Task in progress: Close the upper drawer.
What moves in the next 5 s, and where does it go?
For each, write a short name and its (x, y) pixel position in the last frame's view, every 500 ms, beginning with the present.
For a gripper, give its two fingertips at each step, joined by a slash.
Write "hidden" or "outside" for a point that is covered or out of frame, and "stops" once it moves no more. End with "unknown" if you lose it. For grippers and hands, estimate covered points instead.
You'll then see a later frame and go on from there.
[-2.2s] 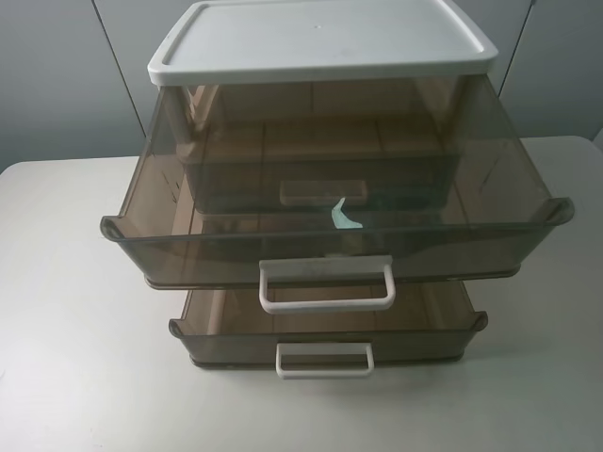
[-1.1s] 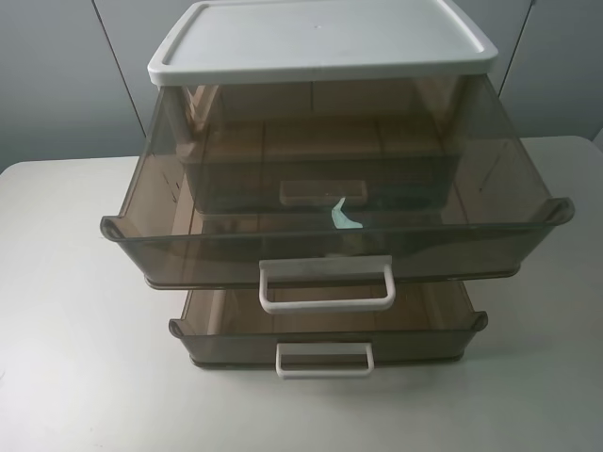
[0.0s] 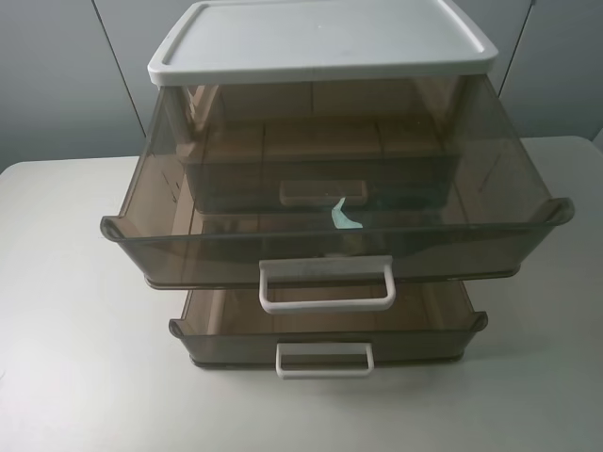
translucent brown drawer with white handle: (331, 179) (331, 179) (331, 179) (331, 179) (331, 179) (331, 179) (331, 179) (331, 162) (327, 144) stops
black robot gripper: outside outside outside (353, 207)/(347, 365) (343, 246)/(337, 396) (332, 275)/(327, 414) (325, 266)/(318, 398) (310, 225)/(303, 350) (291, 193)/(279, 314) (292, 205)/(280, 330) (299, 212)/(300, 328)

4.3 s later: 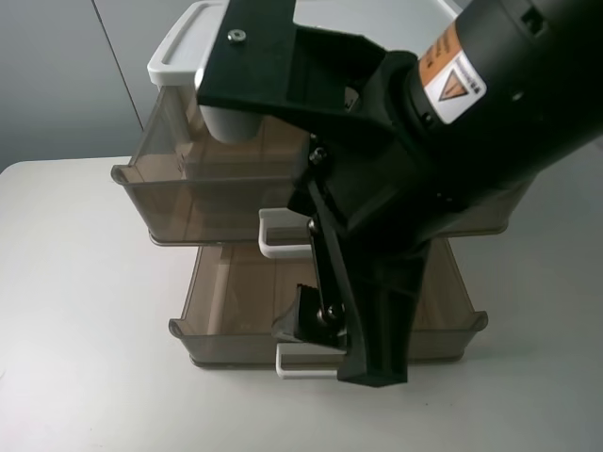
translucent brown drawer with white handle: (328, 145) (328, 143) (328, 139) (325, 120) (323, 100) (322, 91) (321, 86) stops
black robot gripper: (289, 202)/(273, 331) (297, 210)/(293, 329) (302, 215)/(309, 324) (286, 189)/(290, 295) (288, 153)/(293, 249) (288, 137)/(292, 229) (288, 131)/(288, 221) (279, 123)/(283, 208) (334, 101)/(322, 193) (455, 69)/(405, 179) outside

